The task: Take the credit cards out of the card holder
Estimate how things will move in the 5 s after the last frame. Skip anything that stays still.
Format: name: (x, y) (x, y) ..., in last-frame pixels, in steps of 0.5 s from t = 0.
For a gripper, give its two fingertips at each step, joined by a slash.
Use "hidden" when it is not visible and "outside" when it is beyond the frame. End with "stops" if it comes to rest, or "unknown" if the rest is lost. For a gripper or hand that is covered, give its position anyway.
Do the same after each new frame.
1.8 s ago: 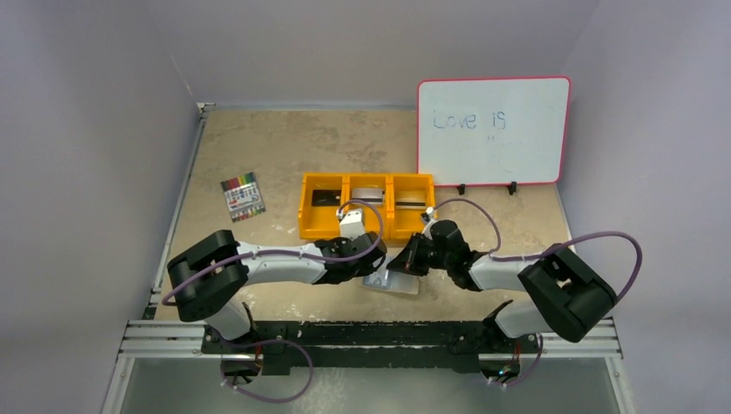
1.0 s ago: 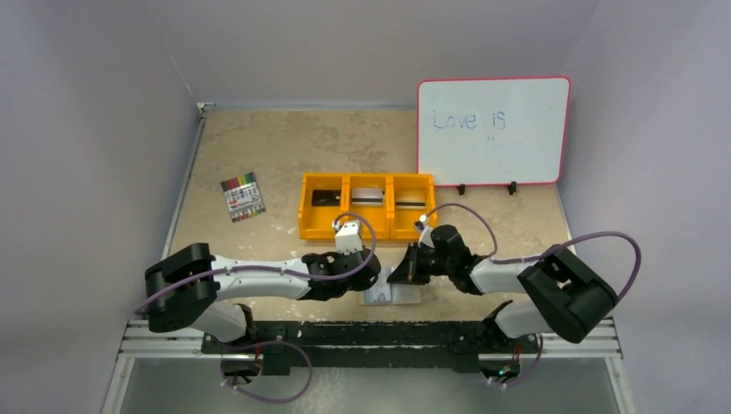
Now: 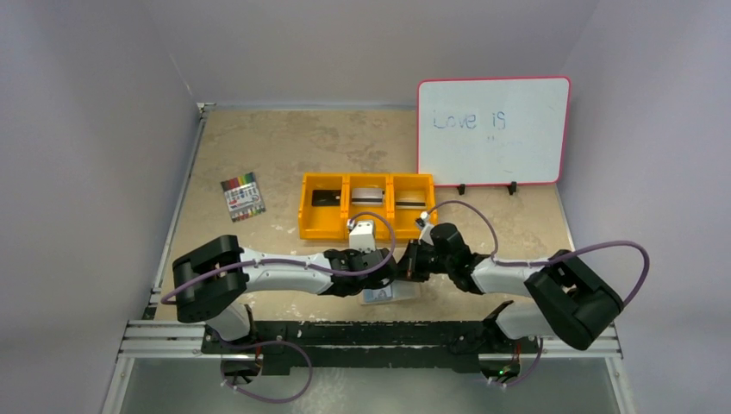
silver credit card: (389, 284) (393, 283) (396, 282) (398, 281) (398, 281) (403, 278) (405, 264) (394, 262) (389, 271) stops
robot's left gripper: (371, 274)/(375, 274) (371, 274)/(374, 274) (373, 274)/(376, 274) (374, 273)/(376, 273) (374, 273)/(376, 273) (374, 273)/(376, 273) (369, 266)/(381, 265) (343, 229)/(366, 231) (372, 254)/(386, 262) (381, 267)/(382, 268) (384, 266)/(385, 267)
robot's right gripper: (387, 275)/(387, 275) (393, 276)/(393, 276) (397, 274)/(397, 274) (393, 274)/(394, 275) (399, 271)/(399, 271) (406, 268)/(406, 268) (411, 258)/(411, 258) (399, 255)/(399, 255) (388, 261)/(388, 261) (388, 267)/(388, 267) (389, 272)/(386, 259)

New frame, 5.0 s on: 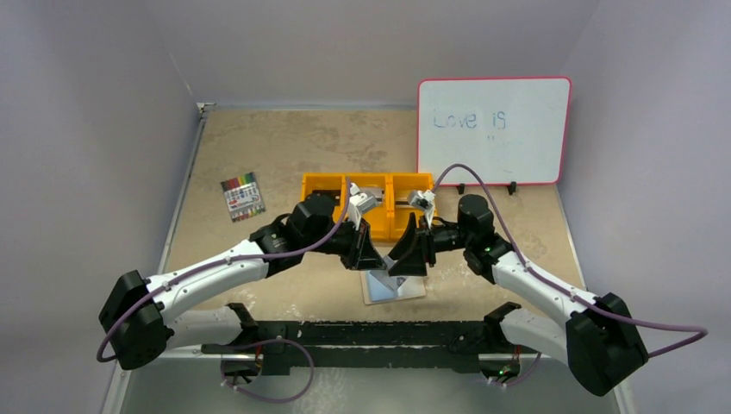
silver credit card: (391, 273) (392, 274) (392, 274) (389, 259) (389, 209) hidden hidden hidden hidden hidden hidden
robot's left gripper: (385, 266)/(386, 267) (386, 266)/(387, 267) (385, 265)/(386, 266) (369, 251)/(382, 259) (269, 218)/(297, 205) (257, 229)/(285, 214) (253, 234)/(281, 219) (250, 236)/(278, 221) stops
robot's right gripper: (389, 271)/(386, 259) (389, 269)/(387, 264) (389, 269)/(388, 268) (388, 262)/(388, 262) (392, 201)/(392, 201) (361, 186)/(361, 186) stops

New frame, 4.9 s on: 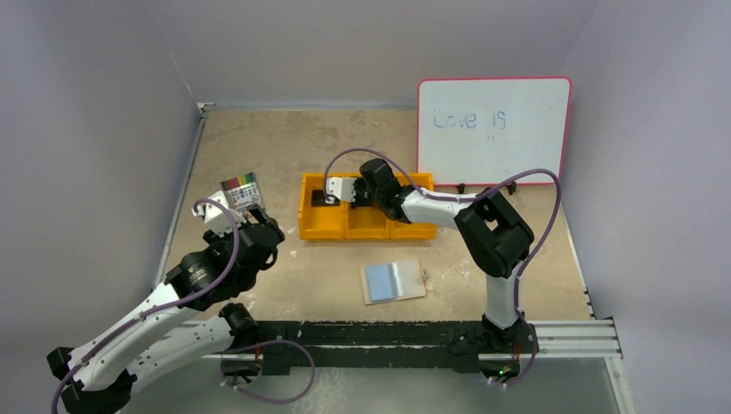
robot's left gripper: (247, 236)/(274, 220) (250, 236)/(278, 221) (261, 236)/(288, 221) (267, 235)/(295, 221) (262, 234)/(288, 219) (260, 235)/(286, 219) (260, 235)/(287, 219) (262, 235)/(289, 220) (282, 232)/(309, 217) (293, 232)/(320, 217) (288, 231)/(314, 215)
robot's right gripper: (362, 188)/(362, 187) (361, 189)/(362, 181) (363, 182)/(368, 171) (355, 200)/(355, 200) (359, 212)/(359, 212) (360, 211)/(360, 211) (362, 200)/(362, 200) (369, 190)/(372, 188) (393, 235)/(415, 237) (384, 269)/(405, 267) (373, 278)/(395, 272)

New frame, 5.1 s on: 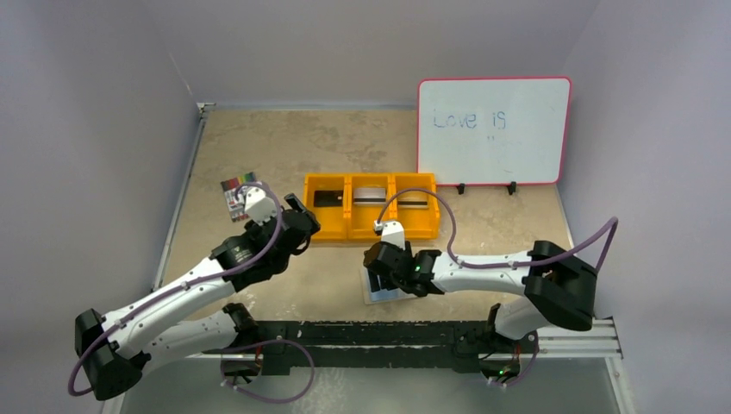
open card holder with clear sleeves: (393, 281) (390, 281) (388, 281) (387, 281) (378, 283) (382, 278) stops
robot's left gripper: (286, 230)/(312, 214) (278, 235)/(303, 217) (280, 235)/(304, 217) (280, 235)/(304, 217) (289, 237)/(314, 221) (302, 239)/(328, 226) (306, 240)/(332, 228) (302, 238)/(328, 226) (279, 233)/(302, 216) stops
robot's right gripper: (373, 278)/(395, 272) (367, 279)/(390, 272) (364, 278)/(386, 272) (368, 276)/(380, 273) (372, 272)/(377, 271) (385, 261)/(394, 262) (402, 256)/(412, 257) (372, 259)/(388, 255) (357, 277)/(376, 269) (363, 274)/(370, 271) (367, 273)/(367, 273)

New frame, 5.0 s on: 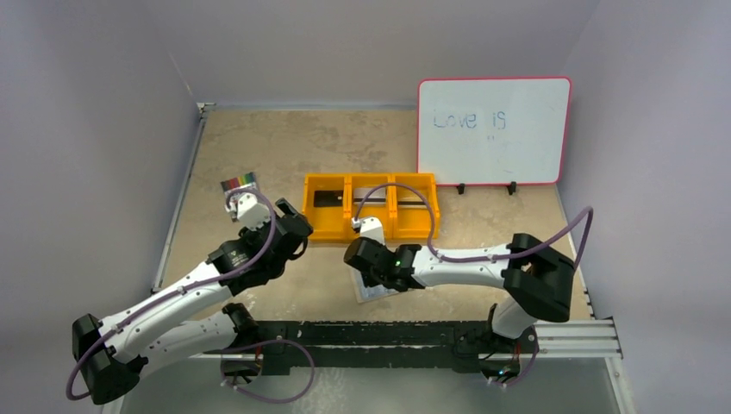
robot's left gripper: (281, 235)/(304, 217) (286, 235)/(310, 219) (292, 235)/(317, 220) (312, 247)/(336, 238) (337, 269)/(353, 265) (343, 273)/(359, 270) (346, 269)/(362, 266) (345, 276)/(360, 274) (348, 282)/(361, 280) (350, 281)/(357, 280) (354, 279)/(358, 279)
robot's right gripper: (367, 272)/(367, 272) (391, 267)/(395, 267) (397, 261)/(409, 261) (374, 271)/(387, 271) (376, 274)/(384, 275) (372, 278)/(381, 279) (370, 273)/(379, 275) (371, 275)/(378, 277) stops

